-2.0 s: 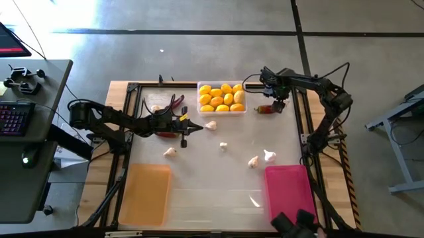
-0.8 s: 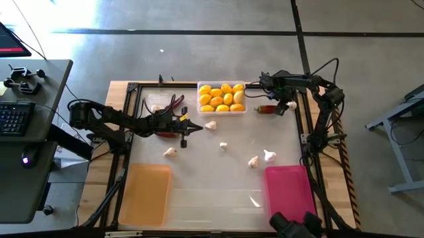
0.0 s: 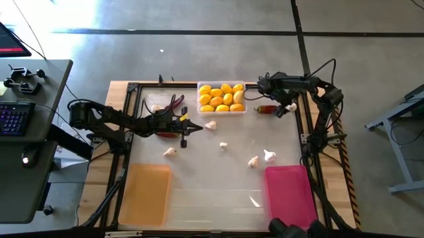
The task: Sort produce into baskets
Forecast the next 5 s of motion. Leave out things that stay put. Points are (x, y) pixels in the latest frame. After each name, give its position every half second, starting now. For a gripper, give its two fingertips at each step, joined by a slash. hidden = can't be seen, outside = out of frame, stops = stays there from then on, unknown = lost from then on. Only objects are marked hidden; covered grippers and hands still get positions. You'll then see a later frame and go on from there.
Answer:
pinkish garlic bulb: (290, 106) hidden hidden hidden hidden hidden (282, 175) (284, 177) hidden hidden hidden
robot's right gripper: (290, 111)/(297, 103) (289, 114)/(296, 106) (287, 112)/(293, 106) (288, 109)/(293, 105) (283, 123)/(289, 119) (277, 161)/(282, 158) (282, 182)/(288, 179) (282, 181)/(287, 177) (279, 183)/(284, 178) (280, 189)/(287, 179) (266, 163)/(271, 156)

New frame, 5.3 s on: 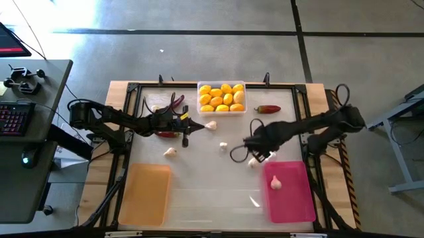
white garlic bulb: (270, 156) (270, 156) (270, 156) hidden hidden hidden (286, 179) (286, 177) stops
robot's right gripper: (267, 150)/(274, 144) (266, 155)/(276, 149) (268, 158)/(276, 152) (271, 155)/(276, 151) (273, 155)/(278, 150) (288, 182)/(294, 178) (283, 179)/(289, 175) (286, 175)/(294, 166) (257, 146)/(257, 146) (223, 123)/(223, 123) (223, 115)/(223, 115)

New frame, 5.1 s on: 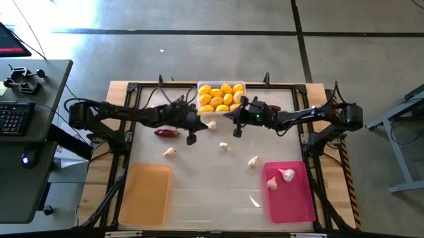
pinkish garlic bulb: (211, 126) (211, 126) (211, 126) (211, 126) (212, 128) (214, 132) (216, 137) (216, 138) (218, 138) (221, 139) (224, 144)
robot's left gripper: (208, 127)/(208, 127) (192, 128)/(193, 129) (209, 119)/(211, 127) (211, 121)/(212, 131) (212, 123)/(213, 130) (215, 131)/(215, 134) (217, 139)/(217, 139) (212, 135)/(212, 139) (212, 134)/(212, 140) (215, 137)/(215, 137) (219, 141)/(219, 141)
robot's right gripper: (224, 115)/(224, 115) (225, 113)/(225, 113) (232, 111)/(232, 111) (232, 113)/(232, 113) (232, 113)/(232, 113) (232, 117)/(232, 117) (230, 122)/(230, 122) (230, 119)/(230, 119) (230, 120)/(230, 120) (231, 120)/(231, 120) (229, 132)/(229, 127)

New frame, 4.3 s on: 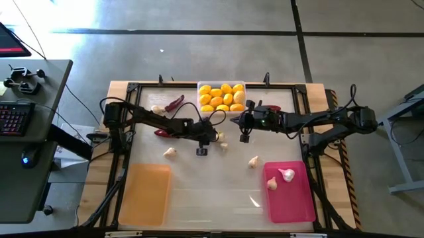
pinkish garlic bulb: (219, 137) (222, 142) (224, 145) (224, 143) (225, 142) (225, 143) hidden hidden hidden hidden (278, 173)
robot's left gripper: (214, 137)/(213, 139) (218, 139)/(218, 139) (219, 146)/(219, 146) (217, 143)/(217, 143) (219, 141)/(219, 141) (219, 143)/(219, 143) (225, 139)/(222, 143) (226, 140)/(222, 147) (226, 141)/(222, 148) (227, 140)/(223, 147) (223, 137)/(221, 141)
robot's right gripper: (231, 120)/(231, 120) (230, 125)/(230, 124) (227, 140)/(228, 127) (226, 149)/(226, 133) (224, 149)/(224, 134) (225, 146)/(224, 138) (235, 149)/(236, 142) (275, 173)/(278, 166) (277, 175)/(280, 169) (275, 173)/(279, 162) (262, 146)/(263, 143)

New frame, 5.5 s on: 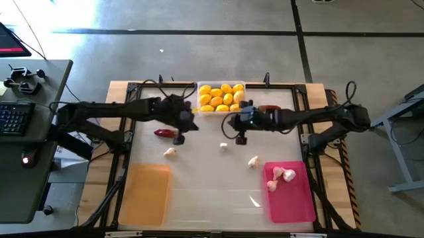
cream garlic bulb: hidden hidden hidden (156, 110) (156, 110) (156, 110) (156, 110) hidden (179, 114) (201, 126) (208, 128)
robot's left gripper: (199, 128)/(199, 129) (165, 124)/(165, 124) (157, 111)/(157, 112) (155, 105)/(155, 114) (153, 103)/(154, 112) (156, 104)/(157, 113) (152, 108)/(152, 116) (150, 110)/(151, 113) (164, 115)/(164, 118) (203, 124)/(202, 127) (210, 126)/(209, 129)
robot's right gripper: (229, 123)/(229, 123) (231, 124)/(231, 124) (231, 124)/(231, 124) (232, 127)/(232, 127) (232, 127)/(232, 127) (232, 127)/(232, 127) (232, 127)/(232, 127) (232, 127)/(232, 127) (232, 127)/(232, 127) (231, 134)/(231, 134) (233, 135)/(233, 135)

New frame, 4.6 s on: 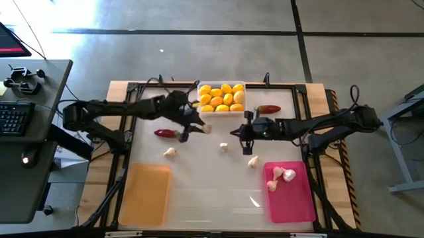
cream garlic bulb: (206, 129) (208, 127) (209, 127) (210, 128) (210, 130) (215, 136) (219, 138) (227, 143) (240, 152) (250, 159) hidden
robot's left gripper: (207, 127)/(206, 130) (210, 125)/(210, 129) (211, 126)/(211, 130) (212, 126)/(211, 130) (212, 128)/(211, 132) (216, 134)/(215, 138) (220, 136)/(220, 140) (221, 136)/(220, 140) (221, 133)/(219, 142) stops
robot's right gripper: (231, 133)/(231, 133) (233, 137)/(233, 137) (230, 139)/(230, 139) (230, 140)/(230, 138) (227, 142)/(227, 131) (220, 140)/(221, 129) (217, 140)/(217, 131) (217, 136)/(217, 136) (225, 136)/(225, 136) (253, 164)/(253, 164) (276, 176)/(276, 176)

